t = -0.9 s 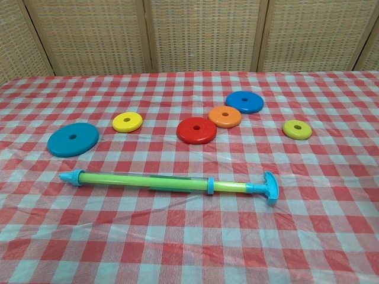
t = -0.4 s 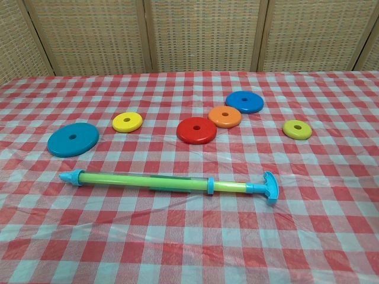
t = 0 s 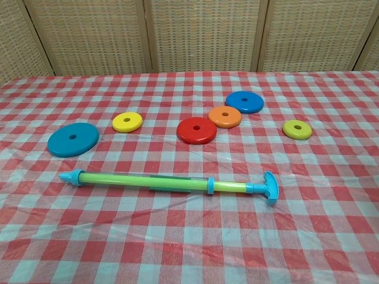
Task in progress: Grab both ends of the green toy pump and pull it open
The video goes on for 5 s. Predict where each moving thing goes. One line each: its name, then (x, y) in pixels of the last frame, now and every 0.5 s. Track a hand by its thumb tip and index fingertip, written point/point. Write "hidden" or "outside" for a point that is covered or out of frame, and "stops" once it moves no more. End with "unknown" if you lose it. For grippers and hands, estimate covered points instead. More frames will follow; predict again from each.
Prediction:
green toy pump: (169, 183) (169, 183) (169, 183) (169, 183) (169, 183) (169, 183) (177, 183) (173, 164) (178, 143) (189, 118) (194, 112)
left robot hand: outside outside outside outside outside outside outside outside outside (0, 92)/(11, 54) (34, 106)/(48, 78)
right robot hand: outside (367, 150)/(343, 60) (276, 149)/(251, 86) (243, 170)/(234, 147) (246, 185)/(238, 167) (252, 193)/(246, 179) (262, 196)/(258, 183) (261, 171)/(258, 159) (259, 129)/(256, 117) (265, 102)/(263, 91) (270, 96)/(269, 85)

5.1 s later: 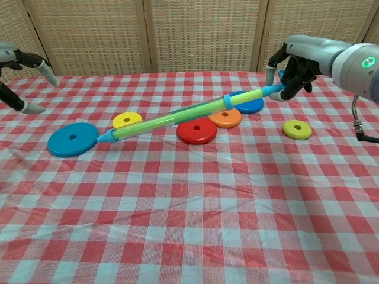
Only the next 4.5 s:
green toy pump: (194, 112) (195, 106) (194, 105) (195, 104) (199, 107) (201, 104) (196, 103) (194, 105) (201, 109) (207, 113)
left robot hand: (43, 109)/(57, 84) (91, 111)/(101, 91) (98, 127)/(109, 109) (107, 127)/(115, 111) (117, 130)/(122, 117) (113, 129)/(117, 117) (88, 128)/(91, 115) (64, 132)/(68, 118) (60, 135)/(66, 120) (64, 138)/(72, 121)
right robot hand: (271, 95)/(269, 85) (274, 92)/(272, 81) (275, 91)/(273, 80) (277, 91)/(275, 80) (281, 94)/(279, 83) (286, 92)/(285, 81) (302, 89)/(302, 79) (326, 90)/(328, 80) (345, 93)/(346, 83) (351, 96)/(351, 86)

